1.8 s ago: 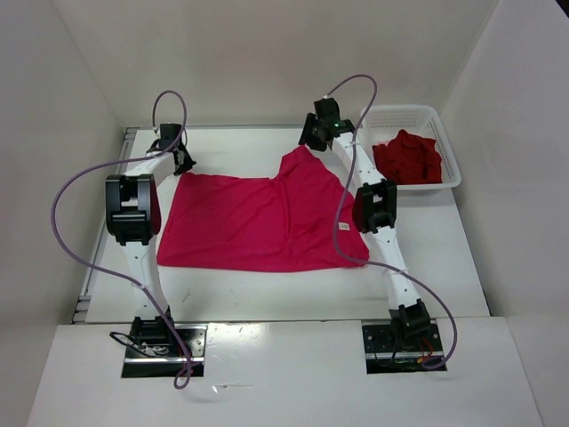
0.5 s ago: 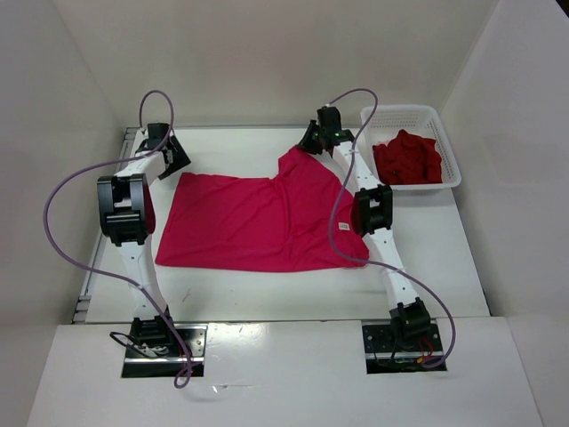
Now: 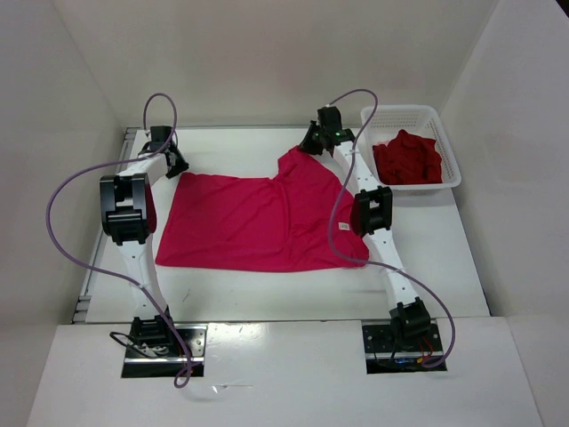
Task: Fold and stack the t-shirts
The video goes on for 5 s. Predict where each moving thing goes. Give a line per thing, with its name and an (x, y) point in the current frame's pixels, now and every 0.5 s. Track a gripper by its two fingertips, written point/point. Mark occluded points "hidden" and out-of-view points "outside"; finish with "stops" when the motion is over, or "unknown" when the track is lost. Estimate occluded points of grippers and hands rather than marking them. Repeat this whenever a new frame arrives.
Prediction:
crimson t-shirt: (266, 221) (266, 221) (266, 221) (266, 221) (266, 221) (266, 221) (266, 219) (265, 222) (264, 228) (265, 232) (267, 236)
left gripper: (170, 178)/(188, 166) (171, 177)/(188, 166) (172, 178)/(190, 167) (172, 180)/(190, 167) (171, 179)/(190, 167) (169, 178)/(189, 166) (174, 176)/(186, 167) (178, 180)/(185, 173) (171, 189)/(176, 183) (161, 204)/(171, 194) (151, 219)/(167, 204)
right gripper: (298, 148)/(309, 152) (308, 145)/(314, 148) (310, 135)/(325, 141) (312, 137)/(330, 145) (307, 143)/(325, 150) (303, 146)/(315, 151) (311, 135)/(318, 138) (324, 161)/(330, 163) (340, 192)/(346, 196) (346, 216)/(356, 223) (351, 240)/(367, 250)

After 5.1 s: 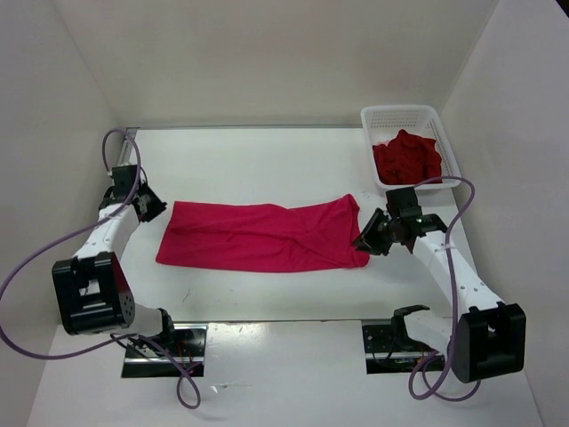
crimson t-shirt: (267, 237) (267, 237) (267, 237) (267, 237) (267, 237) (267, 237) (267, 237) (267, 237) (267, 237) (265, 235) (252, 231)
left gripper: (149, 221)/(166, 206) (160, 218)/(177, 204) (173, 227)/(192, 215) (173, 225)/(192, 214) (167, 216)/(190, 201) (165, 215)/(189, 199) (168, 222)/(190, 207) (166, 215)/(194, 197) (167, 212)/(193, 197) (175, 206)/(185, 197) (156, 207)/(170, 195)
right gripper: (352, 244)/(368, 254) (330, 231)/(345, 233) (310, 230)/(325, 233) (304, 237)/(314, 237) (309, 220)/(320, 221) (312, 213)/(324, 215) (313, 216)/(325, 218) (325, 206)/(336, 210) (344, 195)/(353, 201) (346, 200)/(354, 205) (350, 205)/(360, 211)

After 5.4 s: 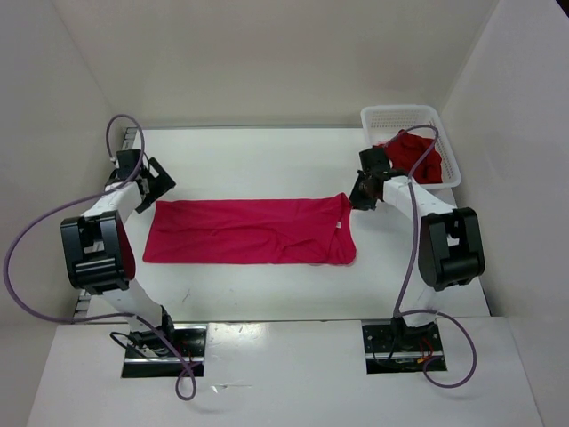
crimson t-shirt: (252, 231) (254, 231) (258, 231) (257, 229) (242, 207) (232, 193) (232, 193) (232, 193) (236, 198) (257, 230) (269, 232)
left gripper: (140, 213)/(175, 184) (157, 221)/(182, 202) (161, 217)/(183, 201) (175, 209)/(198, 195) (185, 209)/(209, 198) (183, 205)/(208, 193) (173, 209)/(203, 192) (163, 217)/(197, 193) (166, 214)/(198, 196) (191, 198)/(224, 185) (218, 185)/(247, 175)
right gripper: (349, 203)/(358, 210) (333, 217)/(343, 221) (330, 212)/(341, 216) (317, 214)/(327, 216) (288, 189)/(297, 190) (276, 144)/(297, 153) (245, 183)/(266, 193) (207, 240)/(224, 247) (217, 246)/(228, 250) (276, 280)/(284, 282) (307, 272)/(321, 276)

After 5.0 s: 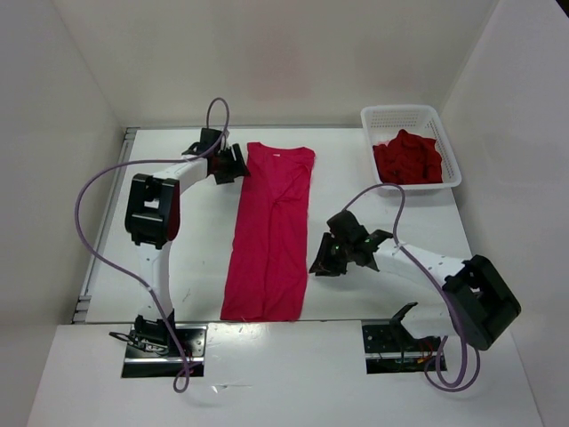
crimson t-shirt: (270, 232) (270, 232) (271, 226) (272, 218) (274, 213) (274, 213) (274, 213) (274, 214) (274, 214) (274, 215) (275, 196)
left gripper: (220, 184)/(249, 174) (235, 169)/(252, 163) (242, 158)/(255, 152) (229, 166)/(249, 158) (203, 211)/(225, 203) (217, 264)/(231, 256) (225, 288)/(238, 279) (229, 295)/(242, 286) (232, 296)/(240, 290) (235, 296)/(239, 293) (237, 247)/(242, 243)
right gripper: (309, 271)/(324, 276) (306, 233)/(316, 235) (308, 185)/(322, 192) (302, 169)/(313, 173) (306, 182)/(319, 189) (309, 250)/(322, 257) (307, 279)/(319, 287) (304, 287)/(314, 295) (302, 292)/(310, 297) (301, 297)/(306, 300) (307, 239)/(312, 242)

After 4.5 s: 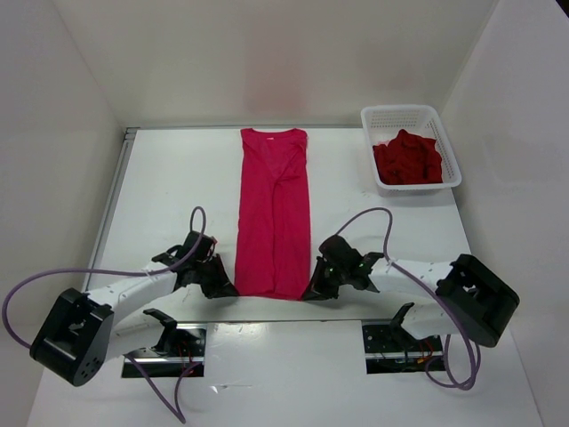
crimson t-shirt: (274, 215) (276, 195) (276, 185) stops
left gripper: (235, 296)/(239, 294) (237, 244)/(242, 240) (240, 201)/(244, 197) (240, 190)/(245, 187) (241, 202)/(255, 194) (255, 229)/(267, 223) (249, 234)/(262, 227) (242, 235)/(256, 226) (242, 240)/(255, 230) (235, 239)/(248, 229) (224, 239)/(237, 228)
right gripper: (300, 297)/(306, 300) (307, 235)/(313, 239) (307, 192)/(312, 196) (303, 191)/(310, 194) (296, 183)/(307, 187) (286, 185)/(295, 187) (283, 174)/(293, 175) (271, 177)/(280, 178) (249, 192)/(257, 192) (254, 182)/(263, 182) (275, 198)/(285, 200)

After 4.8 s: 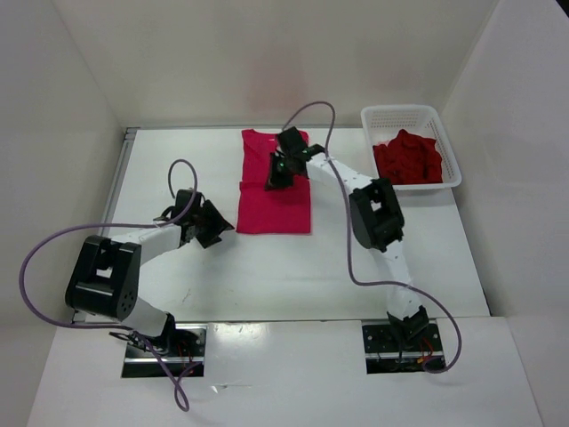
crimson t-shirt: (275, 183) (275, 183) (275, 183) (275, 188) (273, 207) (272, 206) (273, 191) (276, 184) stops
left gripper: (220, 241)/(234, 229) (228, 238)/(240, 227) (236, 235)/(244, 227) (236, 238)/(241, 234) (229, 254)/(233, 251) (230, 221)/(235, 217) (237, 169)/(241, 165) (237, 163)/(244, 157) (244, 174)/(255, 165) (257, 185)/(269, 176) (244, 174)/(257, 163)
right gripper: (265, 189)/(274, 189) (287, 208)/(297, 212) (305, 226)/(315, 231) (304, 235)/(310, 239) (304, 255)/(309, 258) (307, 221)/(312, 224) (308, 170)/(313, 174) (307, 159)/(314, 163) (298, 159)/(308, 162) (286, 168)/(296, 170) (287, 168)/(297, 170)

